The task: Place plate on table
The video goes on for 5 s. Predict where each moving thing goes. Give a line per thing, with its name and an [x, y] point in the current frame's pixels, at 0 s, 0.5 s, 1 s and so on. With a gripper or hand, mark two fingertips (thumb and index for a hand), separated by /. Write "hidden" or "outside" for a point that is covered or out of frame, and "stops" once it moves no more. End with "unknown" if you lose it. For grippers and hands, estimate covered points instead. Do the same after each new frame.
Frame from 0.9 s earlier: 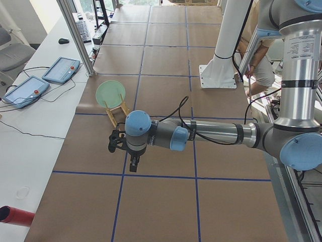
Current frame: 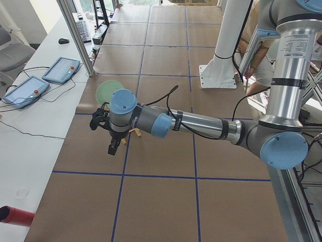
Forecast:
light green plate: [111, 94] [111, 94] [111, 94] [111, 94] [111, 94] [111, 94] [108, 90] [103, 84] [112, 76] [134, 78] [155, 80]
black robot gripper: [111, 155]/[113, 153] [105, 133]/[107, 131] [99, 111]/[102, 109] [96, 95]/[100, 93] [102, 92]/[105, 90] [106, 94]/[109, 92] [107, 89]/[109, 88] [104, 80]/[106, 79] [111, 71]/[114, 70] [128, 73]/[130, 71] [144, 75]/[146, 73]
human hand: [247, 76]/[248, 79] outside outside outside outside [253, 80]/[251, 83] outside outside outside outside [248, 78]/[248, 82]

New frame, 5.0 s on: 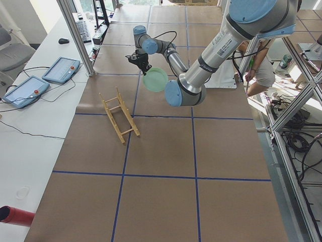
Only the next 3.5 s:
light green plate: [155, 80] [159, 87] [163, 95] stops
black robot gripper: [144, 75]/[146, 73] [147, 80]/[150, 80] [150, 85]/[155, 87] [137, 79]/[141, 78] [120, 78]/[122, 75] [104, 104]/[105, 101] [118, 144]/[119, 141] [132, 184]/[133, 182]

